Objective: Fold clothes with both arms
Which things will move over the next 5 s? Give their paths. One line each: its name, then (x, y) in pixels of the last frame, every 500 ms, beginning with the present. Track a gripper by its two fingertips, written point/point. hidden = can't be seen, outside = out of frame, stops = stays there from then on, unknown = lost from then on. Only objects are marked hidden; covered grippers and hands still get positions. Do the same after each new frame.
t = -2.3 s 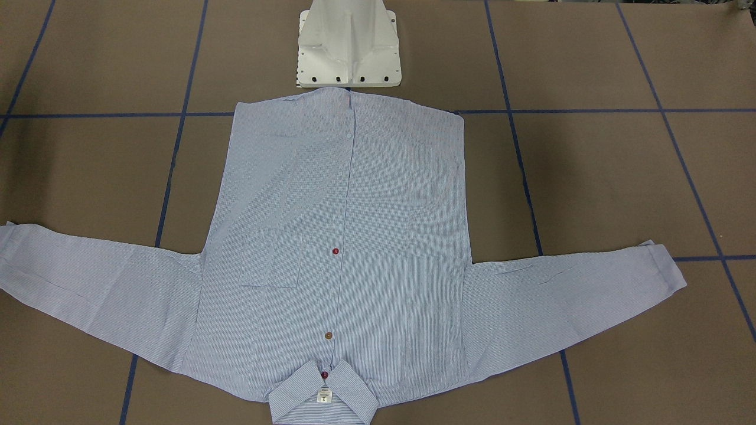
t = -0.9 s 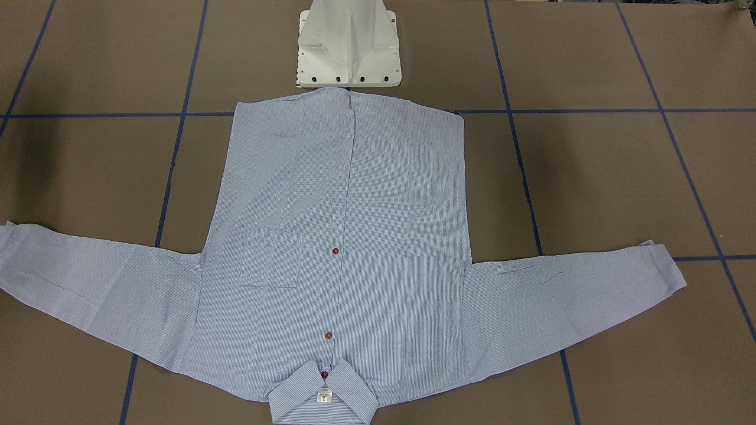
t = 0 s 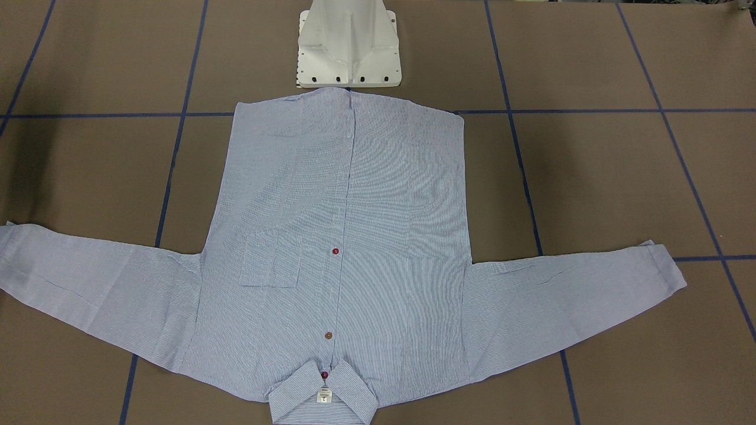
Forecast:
light blue striped shirt: (338, 260) (338, 260) (338, 260) (338, 260) (338, 260) (338, 260) (342, 260) (349, 261) (357, 261) (365, 260) (369, 260)
robot's right gripper: outside (6, 229)/outside (11, 227)/outside (16, 226)/outside (18, 229)/outside (13, 230)/(9, 229) (15, 231)/(15, 231) (92, 257)/(92, 257) (237, 273)/(237, 272) (367, 270)/(367, 270) (400, 274)/(400, 274)

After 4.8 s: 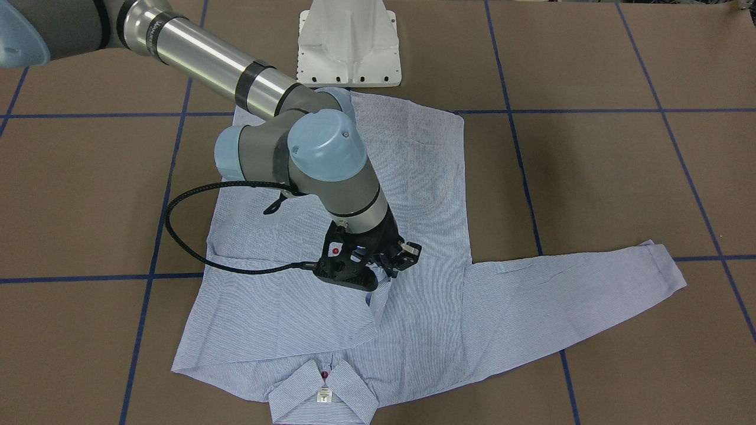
light blue striped shirt: (369, 260) (369, 260) (369, 260) (369, 260) (369, 260) (369, 260) (369, 260) (369, 260) (369, 261) (361, 260) (350, 258)
robot's left gripper: outside outside outside outside/(726, 248) (710, 247)/(679, 252) (685, 246)/(658, 251) (672, 248)/(656, 251) (661, 253)/(661, 253) (650, 263)/(649, 263) (576, 280)/(576, 280) (399, 264)/(399, 264)
robot's right gripper: (393, 273)/(393, 273) (407, 272)/(406, 271) (450, 261)/(412, 254) (392, 282)/(346, 272) (304, 291)/(262, 280) (280, 296)/(238, 286) (276, 295)/(235, 285) (273, 295)/(232, 285) (254, 297)/(214, 286) (167, 288)/(128, 279) (134, 282)/(97, 272)

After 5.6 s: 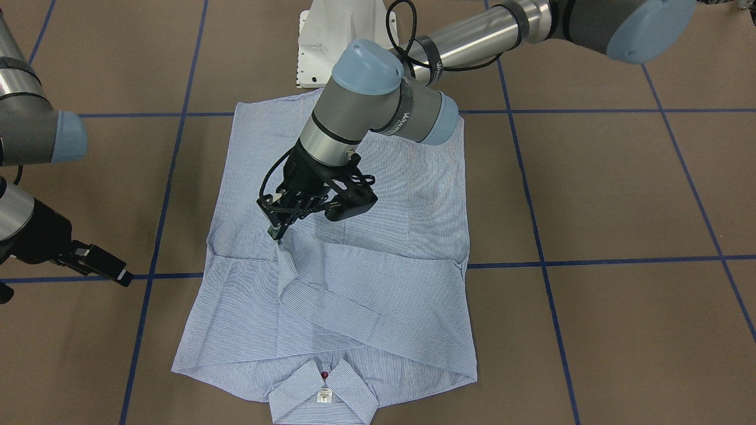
robot's left gripper: (275, 237)/(275, 237) (260, 226)/(259, 227) (265, 219)/(236, 225) (340, 188)/(310, 186) (422, 187)/(392, 180) (435, 192)/(405, 185) (436, 192)/(406, 186) (437, 194)/(407, 188) (438, 195)/(408, 189) (445, 194)/(416, 189) (463, 178)/(437, 176)
robot's right gripper: (130, 281)/(93, 271) (128, 279)/(91, 269) (135, 273)/(99, 264) (221, 212)/(188, 203) (256, 133)/(231, 122) (257, 116)/(235, 102) (254, 112)/(233, 99) (251, 113)/(233, 101) (247, 113)/(239, 107) (241, 108)/(240, 108) (226, 109)/(226, 108)

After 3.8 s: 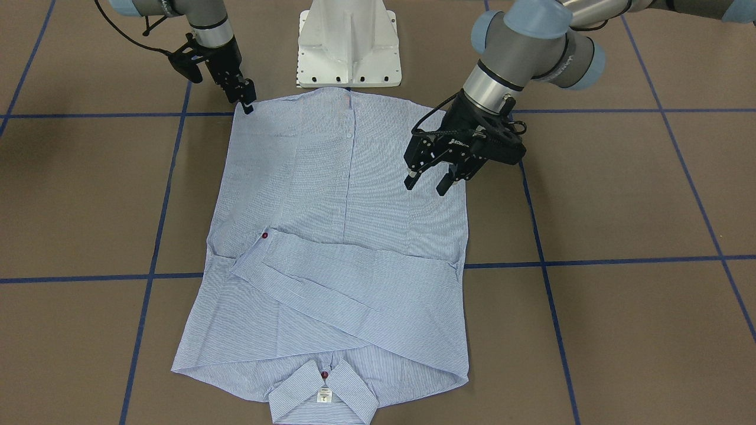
robot's left gripper: (437, 194)/(408, 188) (440, 195)/(410, 189) (455, 190)/(428, 187) (464, 157)/(440, 156) (450, 128)/(429, 130) (451, 124)/(431, 128) (453, 125)/(434, 130) (458, 124)/(439, 130) (456, 121)/(437, 127) (453, 120)/(437, 124) (443, 119)/(442, 119)
robot's right gripper: (249, 113)/(236, 103) (244, 111)/(242, 109) (232, 108)/(232, 108) (225, 107)/(224, 107) stops

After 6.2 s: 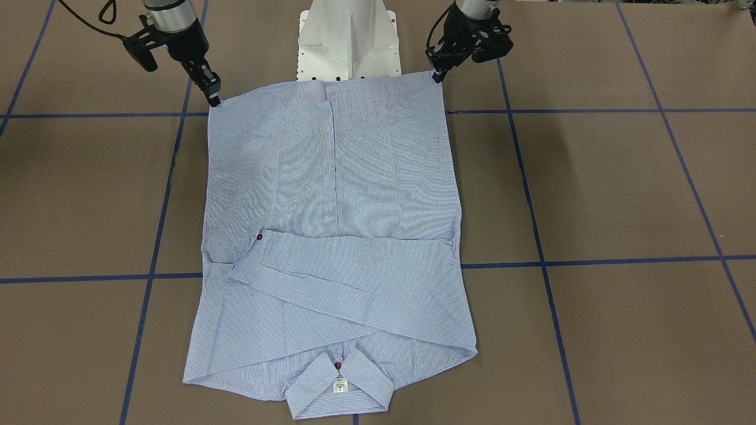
light blue striped shirt: (331, 243) (331, 255) (331, 268) (331, 280) (332, 293) (333, 306) (334, 310) stops
robot's left gripper: (436, 83)/(436, 83) (445, 92)/(444, 92) (457, 131)/(457, 131) (471, 200)/(471, 200) (484, 260)/(484, 261) (480, 316)/(480, 316) (487, 346)/(487, 346) (498, 358)/(494, 360) (535, 365)/(508, 381) (547, 362)/(513, 384) (552, 354)/(518, 375)
robot's right gripper: (216, 106)/(216, 106) (207, 110)/(207, 109) (186, 132)/(186, 131) (198, 165)/(198, 165) (193, 210)/(193, 210) (183, 266)/(183, 266) (185, 305)/(185, 305) (189, 335)/(189, 335) (182, 349)/(182, 349) (181, 353)/(178, 349) (193, 349)/(178, 322)

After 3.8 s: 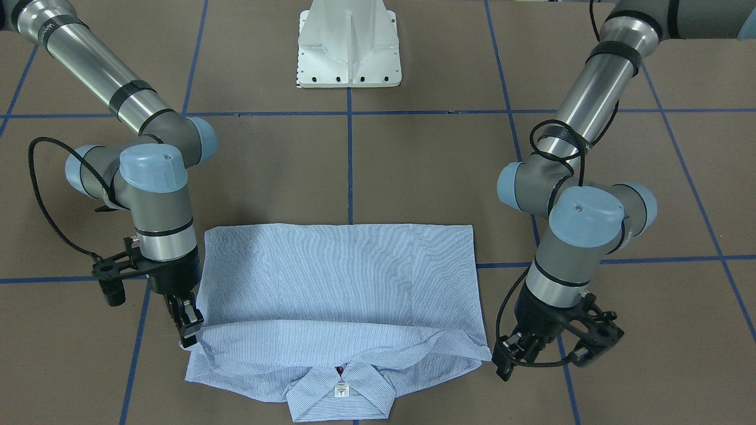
light blue striped shirt: (337, 314) (337, 314) (337, 315) (337, 315) (337, 315) (337, 315) (337, 315) (337, 315) (328, 302) (310, 274) (293, 206)
robot's left gripper: (524, 363)/(502, 376) (544, 363)/(511, 384) (551, 359)/(517, 381) (554, 348)/(520, 367) (554, 338)/(520, 355) (555, 337)/(521, 355) (557, 336)/(524, 353) (558, 335)/(525, 353) (559, 333)/(526, 351) (544, 315)/(509, 324) (525, 268)/(492, 269)
robot's right gripper: (190, 344)/(189, 344) (178, 350)/(178, 350) (185, 360)/(176, 344) (199, 300)/(184, 277) (218, 243)/(202, 225) (217, 240)/(201, 222) (221, 240)/(206, 223) (222, 239)/(210, 225) (220, 228)/(220, 228) (216, 175)/(216, 175) (244, 71)/(244, 71)

